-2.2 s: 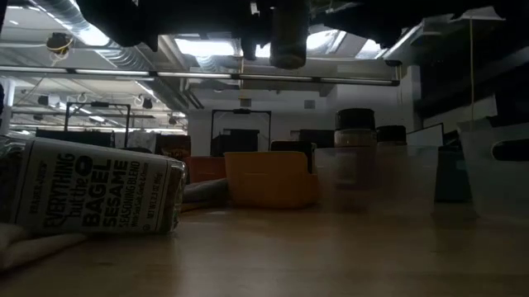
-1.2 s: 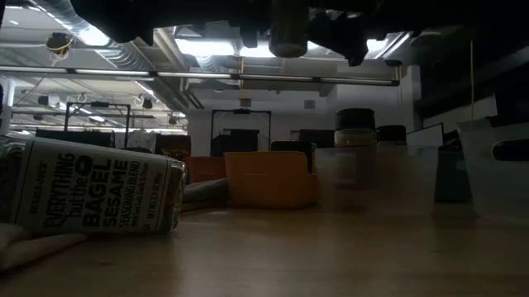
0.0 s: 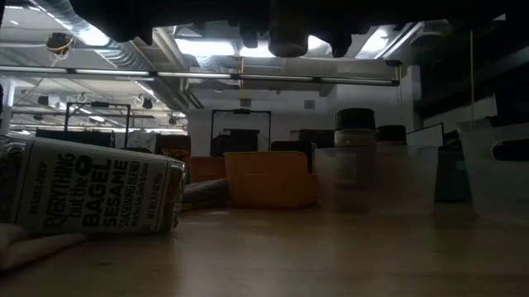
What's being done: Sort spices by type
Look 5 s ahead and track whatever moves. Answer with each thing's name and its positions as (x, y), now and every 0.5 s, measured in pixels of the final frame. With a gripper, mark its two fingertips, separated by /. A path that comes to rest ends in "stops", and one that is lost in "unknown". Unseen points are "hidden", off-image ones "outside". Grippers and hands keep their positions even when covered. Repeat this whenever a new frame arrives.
herb spice jar with black lid: (288, 15) (300, 29) (335, 34) (390, 57) (406, 102) (405, 120) (401, 131) (400, 146) (398, 164) stops
robot's left gripper: outside outside outside outside outside outside outside outside (290, 9)/outside (262, 56)/(258, 18) (245, 59)/(236, 16)
robot's right gripper: outside/(278, 13) (288, 16)/(287, 31) (319, 24)/(318, 39) (383, 53)/(383, 62) (397, 105)/(401, 113) (388, 116)/(393, 123) (387, 133)/(392, 137) (386, 134)/(393, 140) (385, 134)/(394, 141) (376, 118)/(381, 121) (372, 105)/(380, 105)

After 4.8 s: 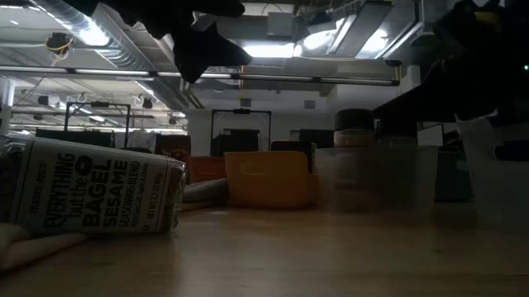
robot's left gripper: (248, 60)/(240, 19) (204, 56)/(183, 7) outside outside outside outside outside outside (1, 117)/(19, 75) (4, 117)/(21, 74) (23, 114)/(32, 73)
robot's right gripper: (373, 113)/(378, 113) (373, 66)/(379, 73) (377, 50)/(376, 62) (381, 47)/(375, 60) outside/(371, 7) outside (179, 23)/(156, 45) (139, 76)/(124, 86) (149, 131)/(144, 130) (140, 191)/(137, 176) (129, 175)/(130, 167)

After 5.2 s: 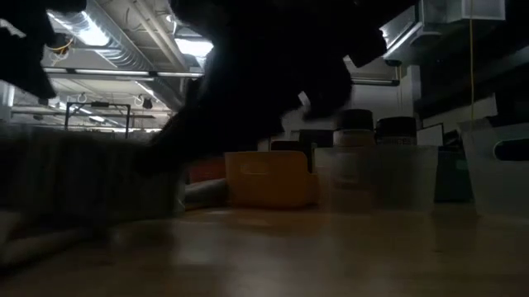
Everything but the Bagel seasoning jar: (83, 173) (76, 92) (76, 34) (74, 28) (74, 29) (132, 29) (190, 30) (250, 28) (321, 52) (356, 85) (370, 93)
robot's left gripper: (52, 98)/(51, 52) (53, 70)/(15, 10) (76, 66)/(30, 22) (91, 64)/(54, 28) (95, 59)/(73, 35) (102, 62)/(86, 35) (181, 64)/(179, 41) (258, 54)/(260, 31) (331, 73)/(339, 58) (353, 95)/(362, 89) (375, 101)/(385, 96)
robot's right gripper: (134, 159)/(135, 156) (129, 86)/(137, 98) (122, 14)/(137, 36) (121, 8)/(137, 31) (121, 8)/(137, 31) (135, 13)/(151, 41) (269, 16)/(264, 26) outside (378, 28)/(389, 19) (403, 45)/(413, 34) (421, 48)/(434, 49)

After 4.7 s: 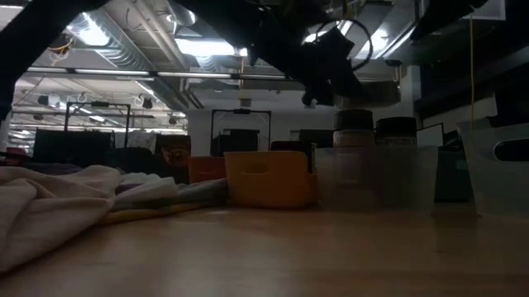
Everything but the Bagel seasoning jar: (361, 95) (375, 92) (384, 91) (387, 95) (389, 98) (389, 97) (401, 95) (410, 93) (411, 93) (407, 94) (390, 107)
robot's left gripper: (361, 103)/(370, 98) (377, 102)/(387, 97) (387, 95)/(397, 89) (386, 96)/(396, 91) (385, 96)/(395, 91) (383, 95)/(393, 90) (394, 91)/(403, 86) (403, 85)/(412, 82) (402, 86)/(414, 82) (348, 79)/(353, 71) (310, 63)/(312, 49)
robot's right gripper: (413, 35)/(425, 31) (418, 54)/(430, 58) (411, 56)/(424, 58) (405, 86)/(418, 82) (405, 102)/(418, 98) (404, 65)/(409, 68) (414, 78)/(409, 81) (414, 100)/(406, 100) (412, 102)/(406, 101) (408, 94)/(404, 90) (387, 115)/(391, 114)

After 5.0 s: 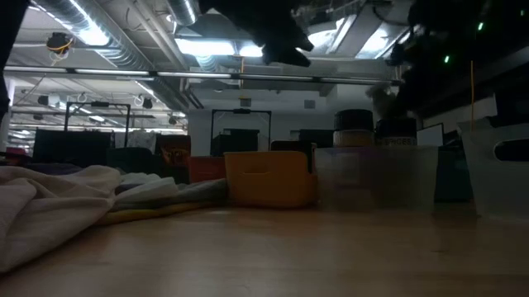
Everything but the Bagel seasoning jar: (390, 107) (400, 130) (399, 152) hidden hidden hidden hidden hidden hidden hidden hidden
robot's left gripper: (310, 63)/(312, 49) (285, 74)/(287, 60) (287, 80)/(289, 66) (286, 81)/(288, 67) (286, 81)/(288, 66) (286, 81)/(288, 67) (287, 79)/(289, 64) (287, 79)/(289, 64) (282, 68)/(284, 51) (156, 49)/(156, 13) outside
robot's right gripper: (387, 115)/(391, 114) (383, 138)/(394, 140) (388, 161)/(401, 161) (390, 172)/(405, 172) (387, 173)/(404, 173) (379, 169)/(396, 169) (377, 168)/(393, 169) (376, 169)/(389, 170) (378, 168)/(384, 168) (378, 138)/(384, 140) (374, 101)/(376, 106)

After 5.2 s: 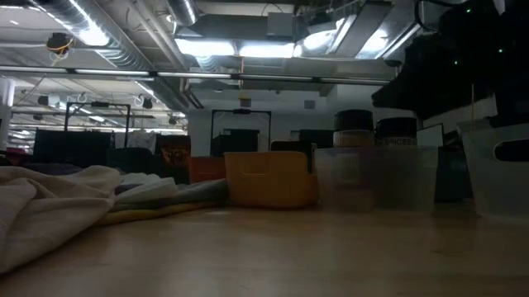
robot's right gripper: (373, 95)/(375, 101) (370, 68)/(369, 76) (375, 51)/(373, 60) (383, 39)/(378, 49) (383, 39)/(379, 49) (383, 40)/(379, 50) (383, 44)/(379, 53) (383, 43)/(379, 53) (384, 48)/(380, 57) (384, 48)/(380, 58) (385, 54)/(381, 63)

